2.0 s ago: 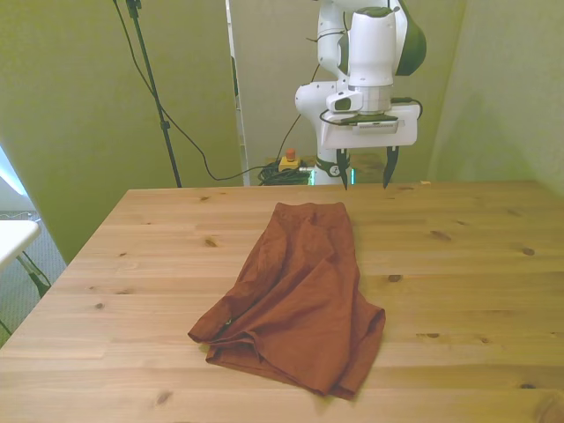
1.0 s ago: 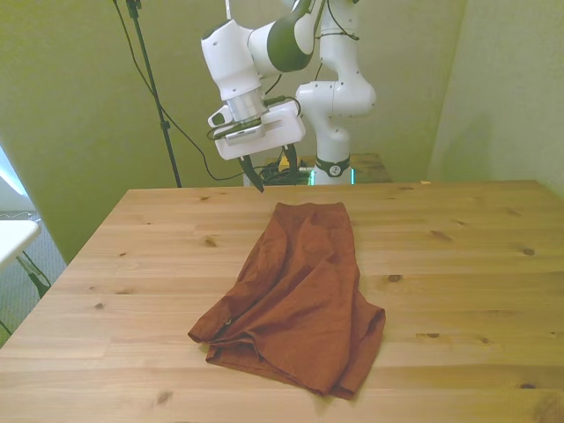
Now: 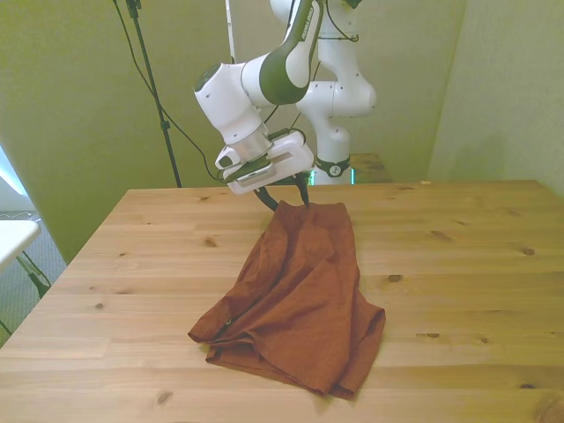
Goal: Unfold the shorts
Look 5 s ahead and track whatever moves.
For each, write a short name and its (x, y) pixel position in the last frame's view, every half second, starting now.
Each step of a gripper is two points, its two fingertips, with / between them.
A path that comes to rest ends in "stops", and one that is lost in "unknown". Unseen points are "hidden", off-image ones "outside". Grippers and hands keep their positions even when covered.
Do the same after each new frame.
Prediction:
gripper: (280, 212)/(309, 203) (286, 210)/(300, 205) (291, 208)/(295, 207) (290, 205)/(290, 205) (294, 188)/(294, 188) (336, 168)/(336, 168) (363, 175)/(363, 175) (389, 206)/(395, 204) (325, 211)/(354, 209) (235, 247)/(270, 263) (216, 262)/(244, 286)

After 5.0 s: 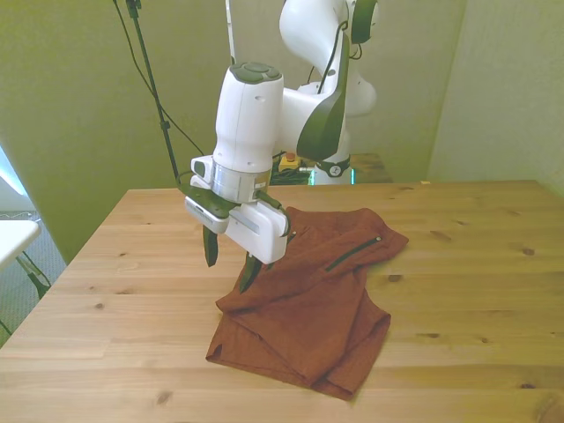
rust-brown shorts: (308, 300) (308, 300) (308, 300) (308, 300) (308, 300) (313, 300) (318, 301) (329, 302) (350, 306) (362, 311) (364, 313)
gripper: (216, 262)/(244, 286) (223, 277)/(252, 301) (223, 280)/(248, 300) (228, 285)/(242, 296) (235, 285)/(235, 285) (300, 283)/(300, 283) (407, 286)/(407, 286) (449, 295)/(449, 295) (511, 306)/(511, 306) (542, 322)/(542, 322) (494, 325)/(517, 324)

